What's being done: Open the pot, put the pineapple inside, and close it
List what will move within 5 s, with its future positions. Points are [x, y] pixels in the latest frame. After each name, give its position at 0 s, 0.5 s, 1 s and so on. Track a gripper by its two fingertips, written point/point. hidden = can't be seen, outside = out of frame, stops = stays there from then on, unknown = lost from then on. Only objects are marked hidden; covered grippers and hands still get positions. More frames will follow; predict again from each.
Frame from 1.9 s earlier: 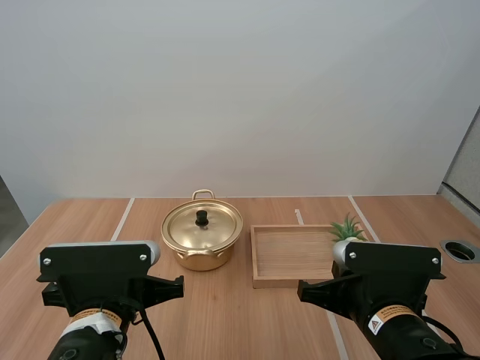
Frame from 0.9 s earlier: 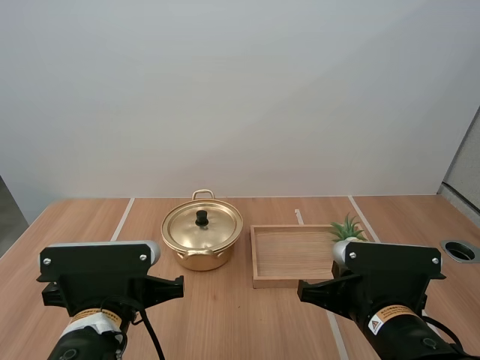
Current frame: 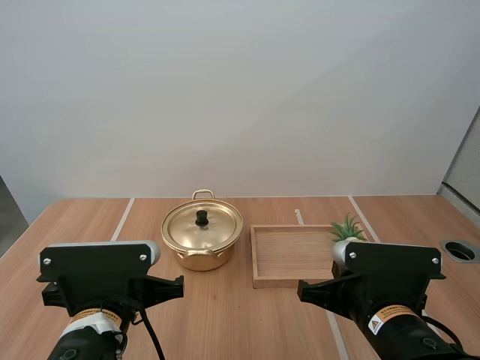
left gripper: [125, 253]/[132, 253] [125, 253]/[132, 253] [125, 253]/[132, 253] [125, 253]/[132, 253] [125, 253]/[132, 253] [125, 253]/[132, 253] [125, 253]/[132, 253] [125, 253]/[132, 253] [125, 253]/[132, 253] [114, 199]/[122, 199] [103, 146]/[112, 146]
right gripper: [336, 263]/[343, 262] [336, 263]/[343, 262] [336, 263]/[343, 262] [336, 263]/[343, 262] [336, 263]/[343, 262] [336, 263]/[343, 262] [336, 263]/[343, 262] [336, 263]/[343, 262] [336, 263]/[343, 262] [347, 208]/[354, 207] [357, 154]/[365, 153]

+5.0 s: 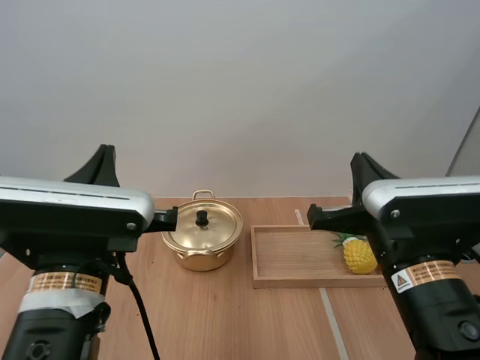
left gripper: [103, 146]/[112, 146] [61, 86]/[71, 87] [36, 49]/[47, 51] [120, 11]/[129, 12] [146, 60]/[154, 62] [149, 101]/[177, 107] [157, 125]/[189, 131] [168, 144]/[199, 151] [179, 164]/[209, 172] [181, 178]/[211, 185] [183, 196]/[213, 202]
right gripper: [357, 154]/[365, 153] [381, 101]/[389, 100] [395, 69]/[404, 67] [424, 12]/[433, 10] [414, 63]/[422, 61] [409, 90]/[417, 88] [408, 101]/[416, 100] [406, 111]/[415, 110] [405, 121]/[413, 120] [403, 124]/[411, 122] [401, 125]/[410, 123]

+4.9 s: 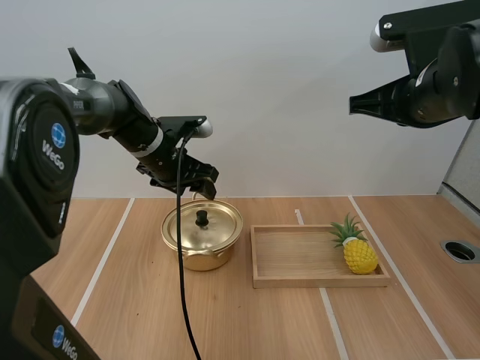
gold pot lid with black knob: [203, 224] [203, 224] [203, 224] [203, 224] [203, 224] [203, 224] [202, 203] [200, 140] [191, 86] [174, 43] [157, 1]
left gripper: [183, 193]/[212, 200] [185, 208]/[214, 213] [187, 211]/[213, 216] [188, 214]/[213, 220] [188, 217]/[213, 224] [192, 220]/[210, 225] [196, 201]/[205, 204] [192, 138]/[203, 141] [182, 83]/[195, 86] [164, 42]/[179, 45] [146, 1]/[163, 4]
right gripper: [402, 124]/[410, 123] [399, 126]/[407, 124] [395, 128]/[403, 127] [395, 129]/[403, 127] [395, 129]/[403, 127] [395, 129]/[403, 128] [394, 129]/[403, 128] [393, 130]/[402, 128] [391, 130]/[400, 128] [388, 129]/[396, 128] [384, 129]/[392, 128]

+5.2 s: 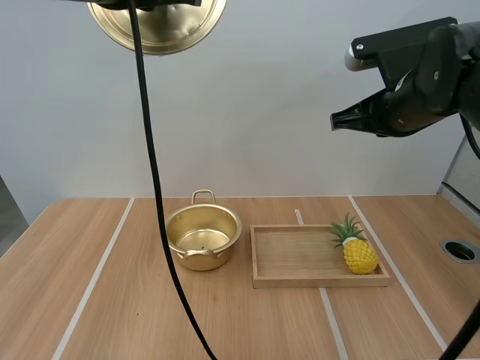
right gripper: [380, 137]/[389, 135] [371, 157]/[378, 155] [372, 161]/[379, 160] [361, 169]/[399, 160] [347, 227]/[379, 219] [340, 241]/[373, 233] [343, 241]/[376, 233] [348, 253]/[379, 246] [351, 257]/[381, 250] [349, 260]/[379, 252] [348, 254]/[378, 246]

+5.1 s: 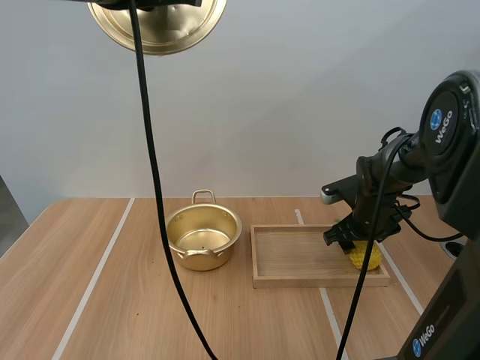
yellow toy pineapple: [361, 245] [361, 245] [361, 245] [360, 245] [359, 242] [358, 218] [359, 172] [361, 126] [325, 118] [271, 140] [235, 165]
right gripper: [347, 253]/[377, 244] [347, 252]/[377, 243] [345, 252]/[377, 243] [344, 262]/[376, 254] [346, 258]/[375, 250] [342, 233]/[373, 228] [340, 185]/[376, 181] [338, 136]/[379, 134] [303, 128]/[343, 124] [253, 151]/[288, 143] [219, 177]/[251, 166]

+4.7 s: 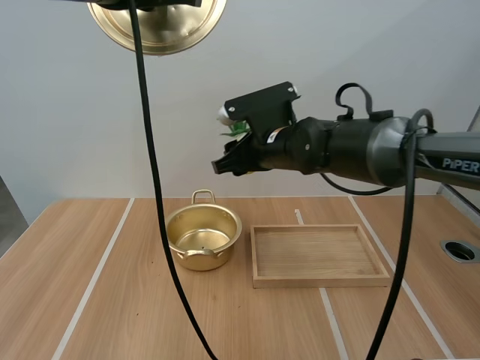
yellow toy pineapple: [247, 149] [226, 176] [206, 202] [201, 218] [204, 223] [207, 225] [209, 227] [209, 228] [208, 228] stops
right gripper: [231, 160]/[264, 151] [211, 188]/[242, 175] [192, 216]/[221, 200] [187, 231]/[215, 214] [191, 234]/[218, 218] [194, 234]/[220, 219] [196, 235]/[223, 220] [195, 236]/[225, 219] [193, 237]/[227, 218] [193, 219]/[228, 199] [211, 179]/[249, 161]

